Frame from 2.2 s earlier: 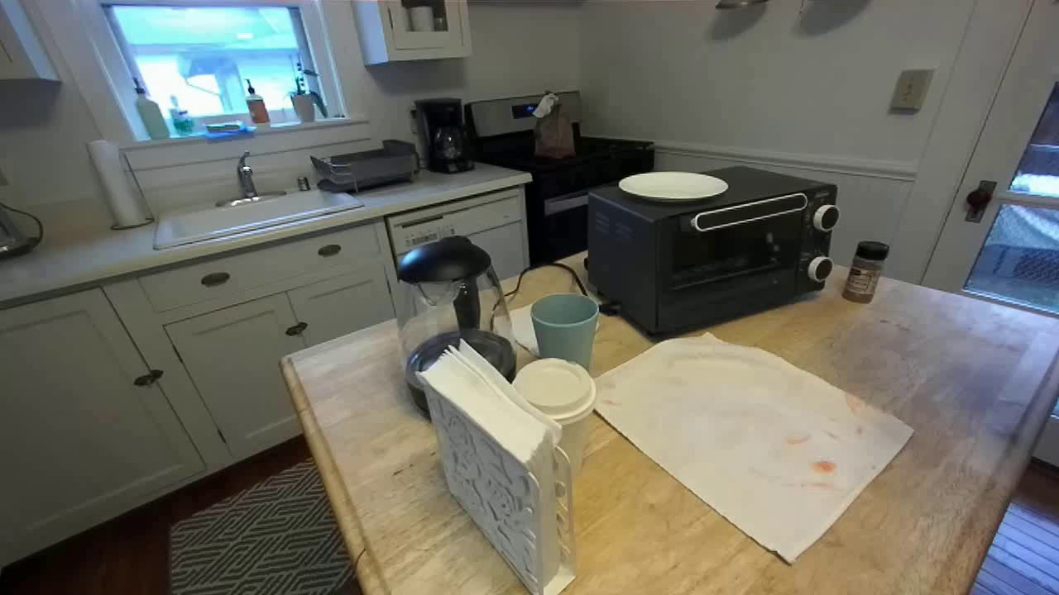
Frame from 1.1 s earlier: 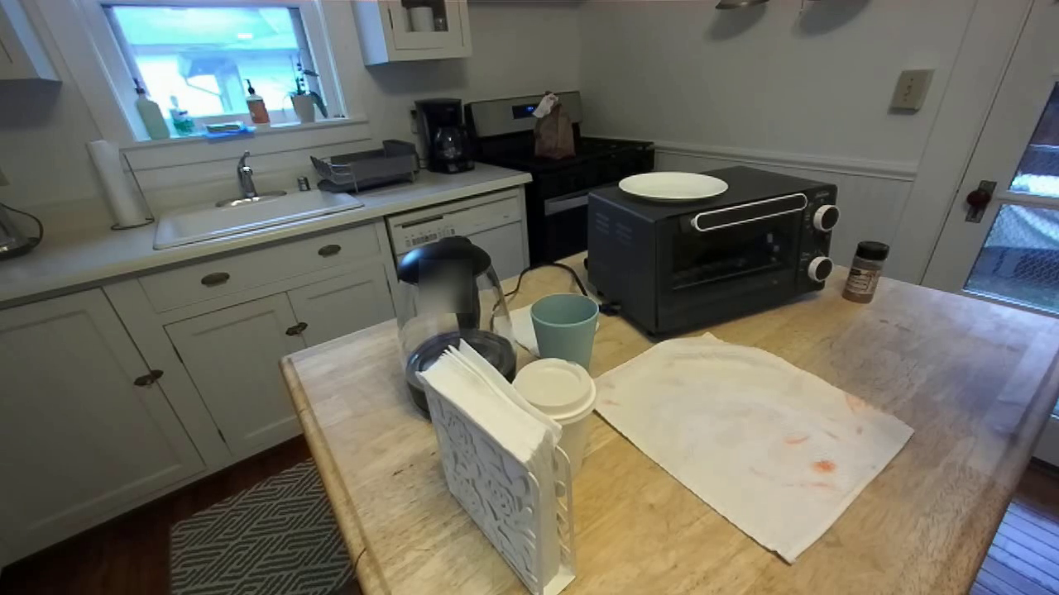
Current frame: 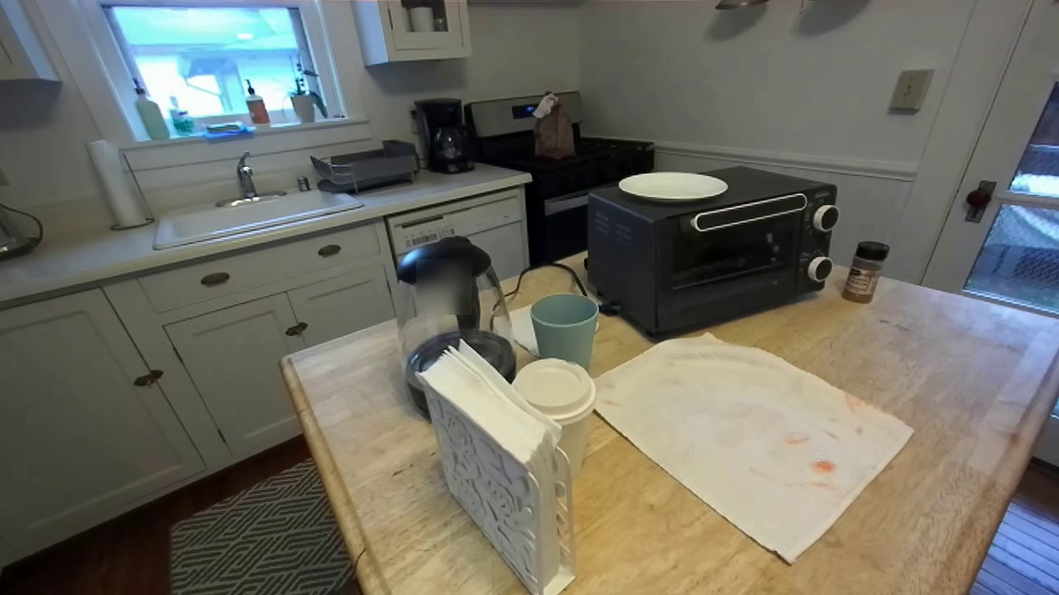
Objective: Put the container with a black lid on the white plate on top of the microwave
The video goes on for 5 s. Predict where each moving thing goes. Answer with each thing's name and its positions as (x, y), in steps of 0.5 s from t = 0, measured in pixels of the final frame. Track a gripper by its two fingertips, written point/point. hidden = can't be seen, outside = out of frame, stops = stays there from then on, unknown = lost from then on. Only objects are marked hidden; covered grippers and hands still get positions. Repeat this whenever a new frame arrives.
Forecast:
gripper: outside outside outside outside outside outside/(1037, 128) (944, 162)/(911, 172) (922, 172)/(895, 178) (946, 211)/(932, 225) (939, 218)/(927, 233) (929, 226)/(921, 243)

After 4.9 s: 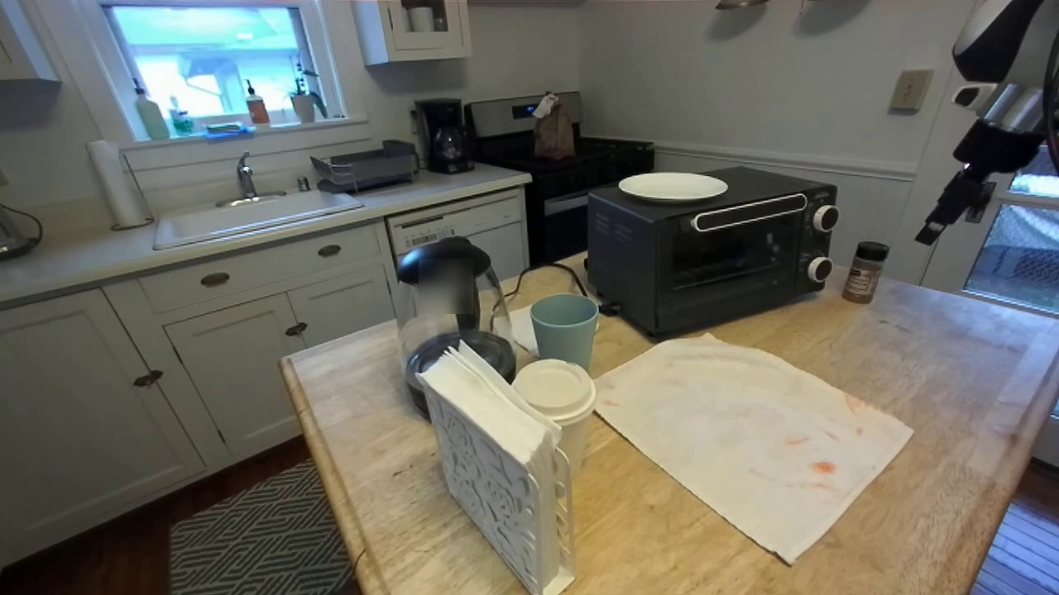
spice jar with black lid: (864, 273) (864, 273) (864, 273) (864, 273) (868, 274) (876, 238) (898, 162) (932, 71) (887, 60) (798, 88) (743, 100)
gripper: (933, 226)/(924, 243) (894, 225)/(890, 243) (867, 237)/(866, 254) (866, 243)/(865, 259) (870, 258)/(870, 268) (880, 234)/(880, 244) (915, 135)/(931, 142) (966, 6)/(993, 4) (877, 58)/(891, 58) (785, 84)/(792, 85) (771, 80)/(777, 82)

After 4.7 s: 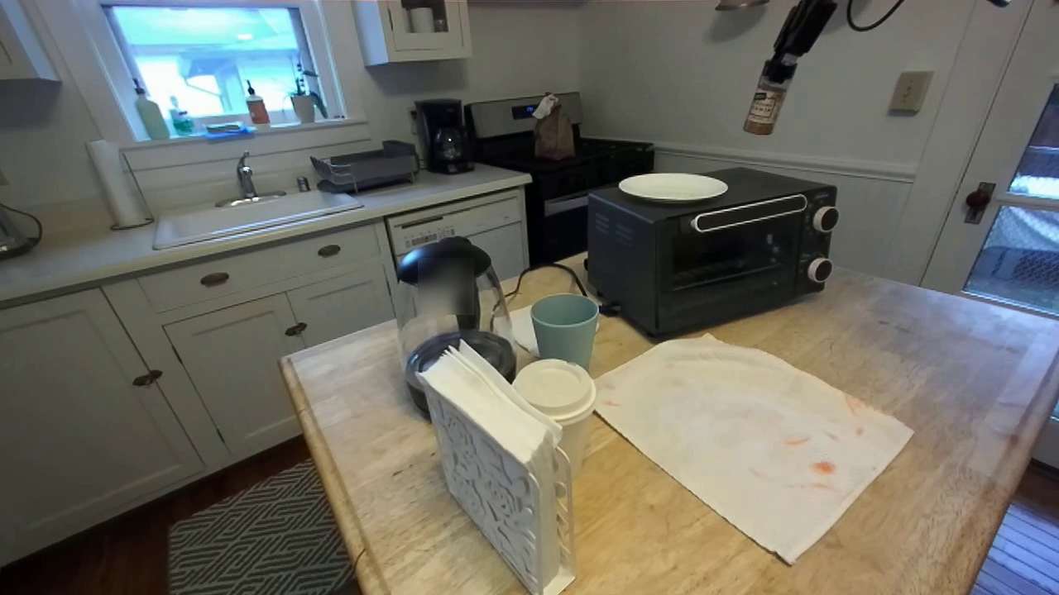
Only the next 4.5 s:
spice jar with black lid: (768, 98) (731, 102) (695, 106) (686, 125) (676, 142) (659, 141) (645, 144) (646, 146) (652, 153) (660, 162)
gripper: (772, 81)/(778, 83) (767, 81)/(772, 83) (694, 90)/(705, 90) (689, 119)/(700, 120) (671, 125)/(680, 129) (654, 122)/(662, 128) (644, 127)/(649, 132) (644, 129)/(650, 133) (649, 136)/(655, 139) (658, 144)/(665, 148)

